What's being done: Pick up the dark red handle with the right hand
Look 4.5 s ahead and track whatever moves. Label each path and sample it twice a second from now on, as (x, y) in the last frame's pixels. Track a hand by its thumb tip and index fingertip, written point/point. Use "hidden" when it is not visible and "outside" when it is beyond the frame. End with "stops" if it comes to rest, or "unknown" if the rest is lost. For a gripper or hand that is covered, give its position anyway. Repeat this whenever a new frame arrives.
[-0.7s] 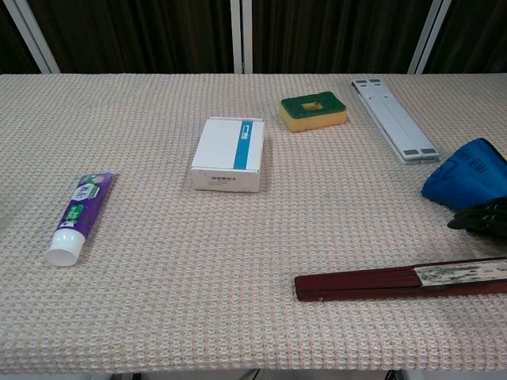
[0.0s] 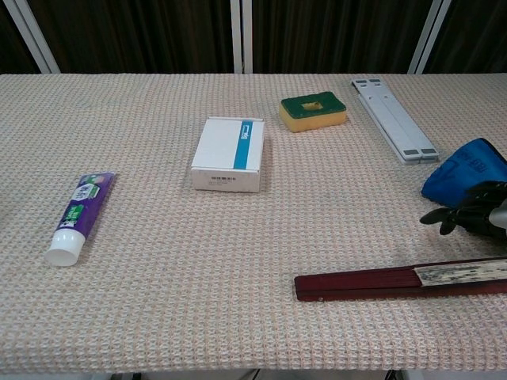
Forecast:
dark red folded hand fan: (436, 279) (436, 279) (437, 280) (431, 275) (424, 246) (354, 183) (279, 184) (262, 190) (260, 193) (261, 200)
right robot hand: (505, 273)/(421, 221) (489, 298)/(437, 251) (480, 304)/(440, 265) (463, 295)/(434, 262) (454, 268)/(427, 234) (386, 206)/(364, 171) (306, 204)/(288, 174) (286, 208)/(270, 181) (280, 211)/(265, 184) (297, 215)/(248, 153)

